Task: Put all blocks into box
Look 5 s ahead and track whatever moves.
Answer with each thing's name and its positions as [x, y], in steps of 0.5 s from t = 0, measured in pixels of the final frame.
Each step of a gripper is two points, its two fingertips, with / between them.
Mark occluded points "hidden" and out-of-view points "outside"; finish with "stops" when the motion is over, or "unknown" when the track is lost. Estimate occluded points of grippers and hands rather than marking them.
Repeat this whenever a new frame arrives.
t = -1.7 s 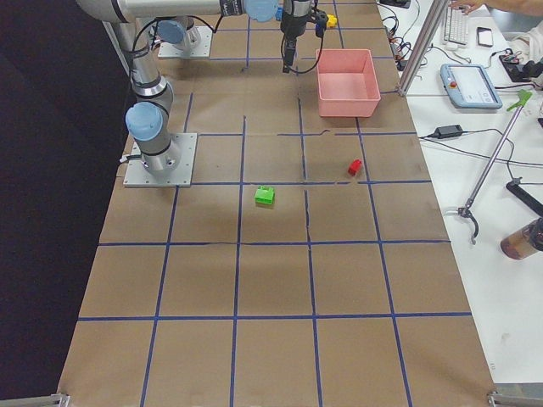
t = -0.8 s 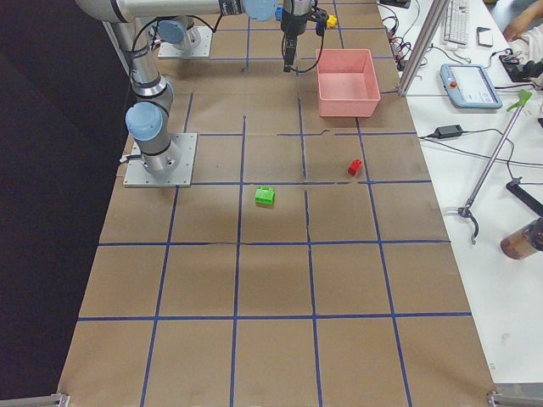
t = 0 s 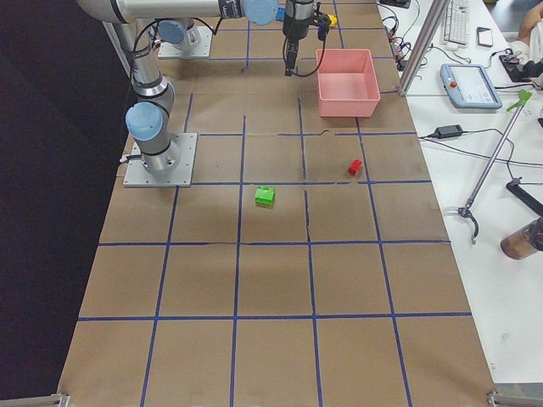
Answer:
blue block: [283, 14] [283, 14] [283, 14] [283, 14] [283, 14] [283, 14] [283, 14] [283, 14] [293, 10] [303, 6] [321, 20]
robot's left gripper: outside outside outside outside outside outside [290, 1]/[283, 7] [284, 10]/[277, 17] [282, 15]/[278, 18] [294, 7]/[291, 10] [316, 13]/[313, 15]
robot's right gripper: [290, 59]/[288, 76] [297, 78]/[296, 97] [292, 120]/[287, 142] [278, 146]/[270, 167] [271, 162]/[263, 182] [267, 175]/[262, 194] [267, 181]/[262, 200] [266, 184]/[261, 204] [266, 188]/[262, 203] [266, 190]/[262, 202] [273, 190]/[269, 203]

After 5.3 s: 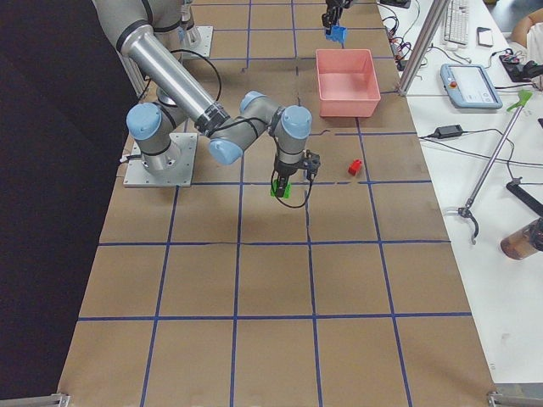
green block: [281, 189] [302, 145] [309, 106] [315, 76] [329, 64] [332, 79] [334, 95] [335, 100] stops
blue block: [336, 34] [343, 57] [344, 72] [344, 79] [344, 79] [344, 79] [344, 79] hidden hidden hidden hidden
robot's left gripper: [333, 31]/[328, 34] [344, 51]/[340, 55] [348, 35]/[340, 44] [333, 16]/[327, 24] [324, 11]/[316, 18] [328, 9]/[319, 17] [331, 12]/[323, 22] [332, 13]/[325, 22] [333, 16]/[325, 25] [332, 18]/[326, 26] [331, 14]/[326, 20]
robot's right gripper: [282, 183]/[279, 196] [302, 144]/[301, 158] [311, 96]/[312, 107] [313, 69]/[312, 80] [327, 59]/[329, 70] [337, 68]/[339, 80] [338, 61]/[341, 77] [338, 62]/[339, 78] [345, 78]/[346, 96] [353, 108]/[360, 126] [356, 129]/[372, 144]

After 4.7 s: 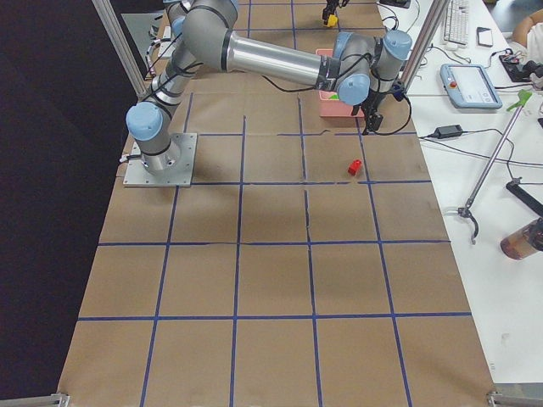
red block: [355, 167] [355, 167] [355, 167] [356, 166] [359, 165] [361, 153] [359, 121] [358, 88] [350, 81] [342, 73] [342, 80]
yellow block: [330, 21] [334, 27] [339, 33] [341, 42] [340, 56] [339, 65] stops
robot's left gripper: [331, 19]/[326, 25] [332, 13]/[327, 19] [336, 22]/[334, 30] [340, 41]/[343, 49] [341, 48]/[344, 58] [329, 25]/[333, 35] outside outside outside outside outside
robot's right gripper: [354, 115]/[364, 133] [357, 136]/[374, 151] [353, 151]/[373, 163] [346, 159]/[364, 171] [351, 165]/[360, 171] [364, 160]/[371, 165] [373, 133]/[379, 139] [360, 89]/[362, 95] [344, 72]/[345, 78] [345, 69]/[345, 82] [346, 61]/[346, 77]

